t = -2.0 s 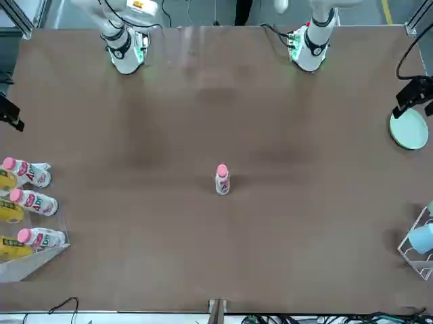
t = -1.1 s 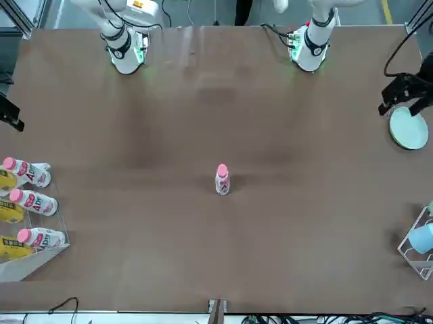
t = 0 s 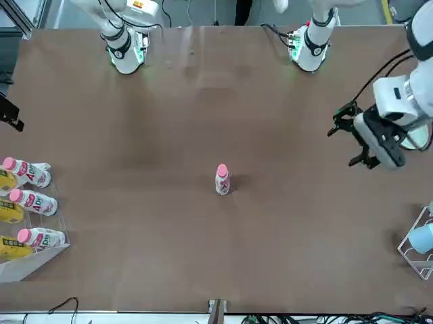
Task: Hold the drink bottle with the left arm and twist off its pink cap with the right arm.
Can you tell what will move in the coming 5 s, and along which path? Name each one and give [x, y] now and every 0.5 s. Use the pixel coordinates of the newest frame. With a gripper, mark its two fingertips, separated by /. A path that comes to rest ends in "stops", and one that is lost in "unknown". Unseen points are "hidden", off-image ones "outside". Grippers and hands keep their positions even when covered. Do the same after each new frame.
left gripper: [22, 131]/[24, 125] [21, 131]/[23, 125] [22, 126]/[24, 120] [24, 117]/[26, 110] [27, 114]/[29, 107] [42, 116]/[43, 109] [73, 130]/[74, 124] [109, 139]/[111, 132] [156, 148]/[159, 140] [204, 159]/[209, 149] [221, 169]/[227, 157]
right gripper: [328, 135]/[349, 165] [304, 160]/[316, 193] [279, 170]/[288, 203] [261, 172]/[267, 202] [247, 174]/[252, 202] [237, 176]/[242, 202] [231, 176]/[236, 201] [231, 176]/[235, 201] [231, 175]/[235, 200] [230, 173]/[234, 198] [227, 171]/[230, 195]

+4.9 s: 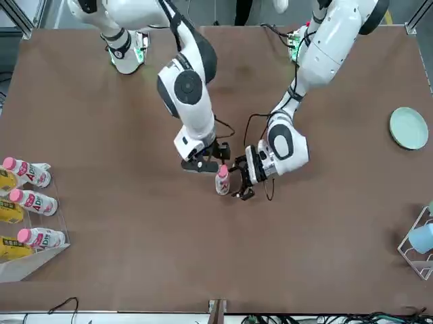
left gripper: [221, 169]/[227, 157] [222, 172]/[230, 160] [221, 174]/[230, 162] [220, 175]/[229, 163] [219, 175]/[229, 164] [219, 175]/[228, 164] [219, 175]/[228, 165] stops
right gripper: [228, 171]/[231, 196] [224, 169]/[227, 192] [225, 171]/[227, 194] [223, 171]/[225, 194] [221, 172]/[223, 194] [220, 174]/[222, 193] [219, 176]/[221, 193] stops

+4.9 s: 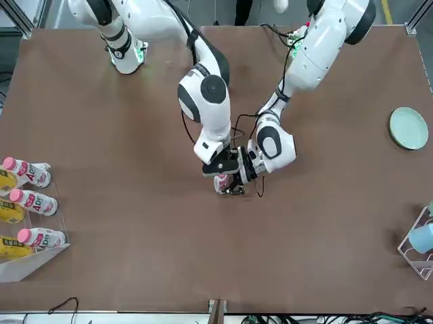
left gripper: [221, 175]/[225, 166] [222, 175]/[223, 166] [224, 174]/[221, 166] [225, 174]/[219, 166] [226, 173]/[218, 167] [227, 173]/[217, 169] [227, 173]/[217, 171] [228, 172]/[217, 174] [228, 172]/[218, 176] stops

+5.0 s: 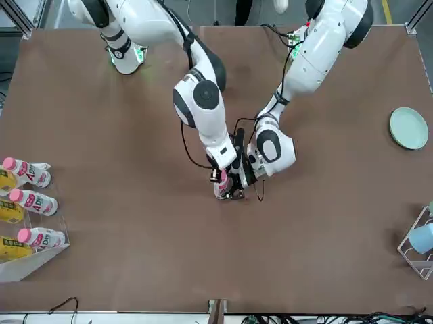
left gripper: [227, 171]/[219, 180] [227, 171]/[219, 180] [226, 171]/[220, 181] [227, 172]/[219, 182] [228, 173]/[217, 183] [226, 179]/[209, 188] [223, 183]/[206, 188] [220, 184]/[210, 180] [216, 186]/[214, 172] [217, 186]/[218, 171] [219, 186]/[223, 171]

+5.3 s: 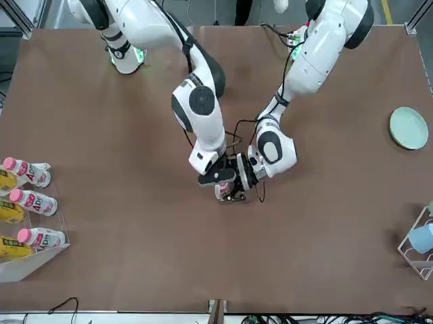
left gripper: [221, 186]/[226, 171] [221, 184]/[225, 173] [221, 183]/[225, 174] [222, 183]/[225, 174] [223, 183]/[223, 174] [225, 183]/[222, 174] [226, 183]/[221, 175] [227, 183]/[220, 176] [227, 183]/[219, 177] [227, 182]/[219, 176] [222, 178]/[214, 172]

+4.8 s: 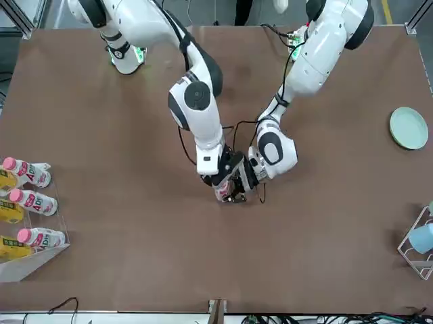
white drink bottle: [223, 189] [223, 190] [224, 190] [225, 190] [226, 190] [227, 192] [228, 194] stops
left gripper: [226, 181]/[218, 175] [217, 174]/[209, 168] [191, 184]/[183, 178] [190, 185]/[182, 179] [190, 185]/[181, 179] [190, 183]/[179, 176] [189, 182]/[177, 173] [189, 180]/[175, 169] [163, 173]/[160, 162] [124, 160]/[127, 148] [64, 138]/[67, 127]
right gripper: [220, 186]/[223, 200] [221, 187]/[224, 200] [221, 188]/[225, 201] [222, 188]/[225, 202] [224, 184]/[228, 203] [228, 185]/[234, 206] [233, 186]/[240, 209] [237, 188]/[246, 212] [257, 181]/[265, 209] [268, 176]/[277, 205] [269, 175]/[279, 202]

